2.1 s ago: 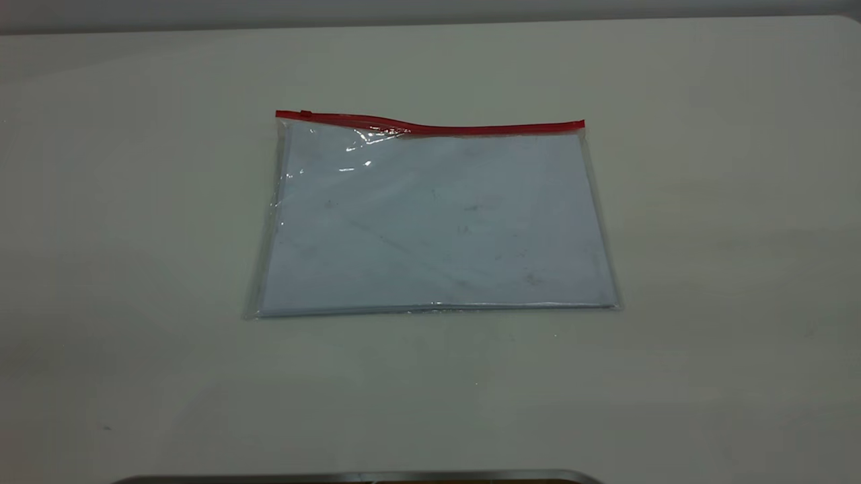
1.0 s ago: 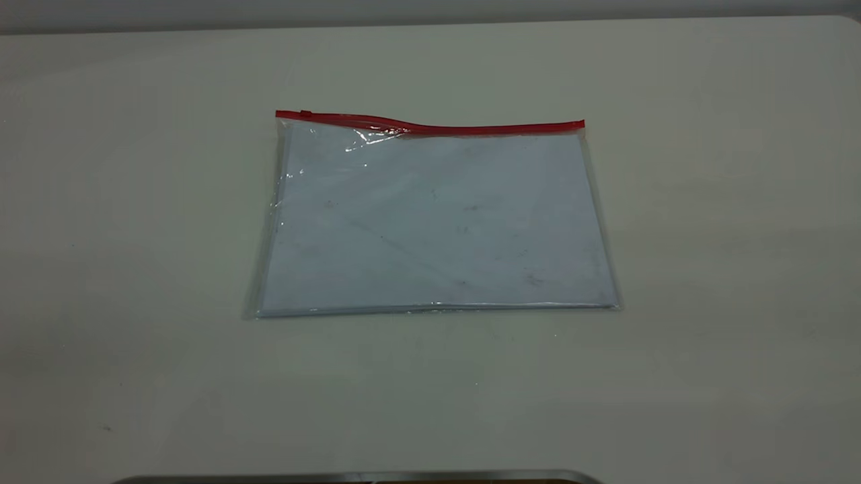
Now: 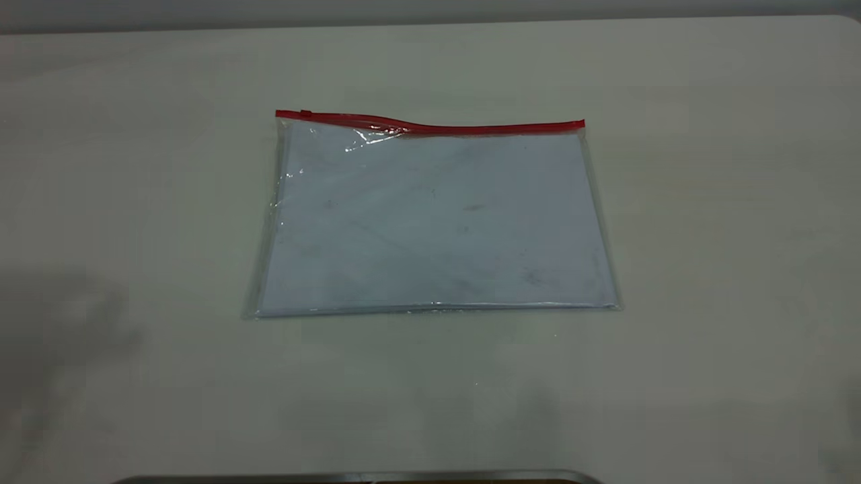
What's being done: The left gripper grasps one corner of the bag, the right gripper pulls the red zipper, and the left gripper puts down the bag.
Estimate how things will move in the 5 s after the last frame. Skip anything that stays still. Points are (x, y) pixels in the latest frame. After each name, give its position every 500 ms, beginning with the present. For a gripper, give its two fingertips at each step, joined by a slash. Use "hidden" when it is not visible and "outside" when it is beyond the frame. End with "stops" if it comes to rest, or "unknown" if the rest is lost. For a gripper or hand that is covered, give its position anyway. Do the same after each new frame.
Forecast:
clear plastic bag with red zipper: (437, 216) (437, 216) (437, 216) (437, 216) (437, 216) (437, 216) (436, 213) (421, 207) (434, 231) (448, 256) (466, 271)
robot's left gripper: outside outside (119, 44)/(172, 39) (199, 107)/(237, 100) (259, 142)/(289, 136) (294, 148)/(320, 141) (323, 153)/(332, 150) (327, 117)/(328, 118) (342, 115)/(340, 118) (376, 129)/(374, 132) (392, 131)/(391, 134)
robot's right gripper: outside outside outside (622, 45)/(658, 39) (586, 68)/(621, 61) (584, 68)/(618, 61) (584, 66)/(619, 60) (567, 34)/(600, 22) (476, 28)/(507, 13) (410, 73)/(441, 62) (390, 66)/(419, 60)

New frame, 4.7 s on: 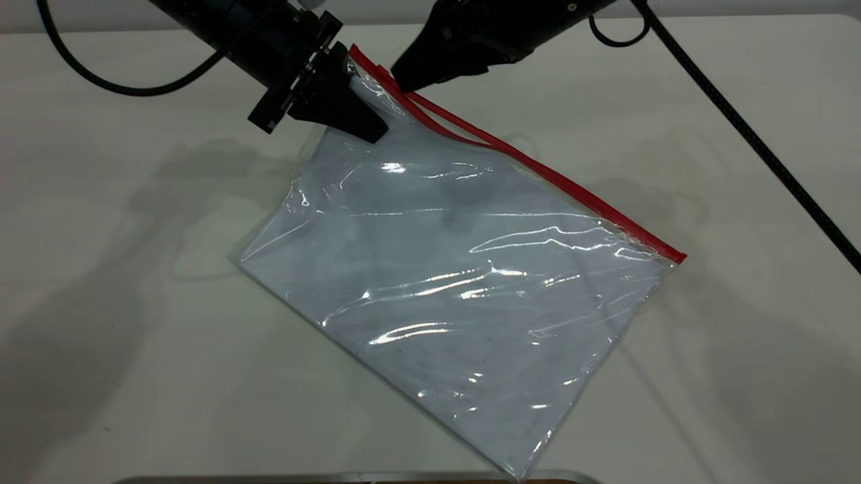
clear plastic bag with red zipper: (453, 266) (477, 274) (481, 272) (482, 271) (475, 266) (452, 240) (435, 222) (417, 228) (397, 239) (385, 236) (386, 246)
robot's left gripper: (385, 131)/(384, 134) (412, 131)/(411, 135) (421, 123)/(420, 127) (422, 122)/(421, 125) (421, 122)/(420, 125) (398, 92)/(397, 94) (376, 80)/(376, 82) (347, 97)/(347, 98) (335, 107)/(335, 109) (319, 99)/(326, 105) (246, 54)/(281, 60)
robot's right gripper: (401, 77)/(430, 69) (389, 65)/(417, 58) (401, 66)/(418, 61) (416, 75)/(418, 74) (440, 101)/(443, 100) (471, 106)/(473, 105) (514, 129)/(517, 127) (580, 186)/(583, 184) (611, 206)/(614, 205) (598, 204)/(617, 195) (582, 113)/(612, 97)

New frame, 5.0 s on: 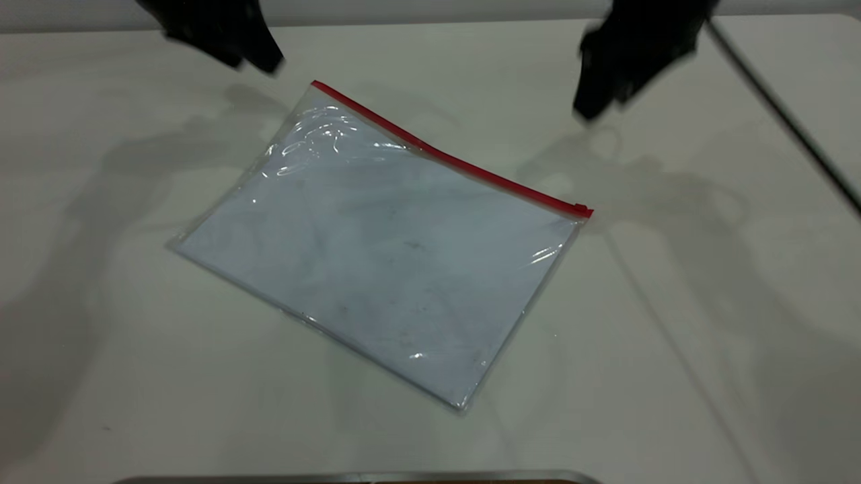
robot's left gripper: (246, 54)/(281, 60) outside outside outside outside outside outside outside outside outside outside
robot's right gripper: (582, 113)/(612, 97) outside outside outside outside outside outside outside outside outside outside

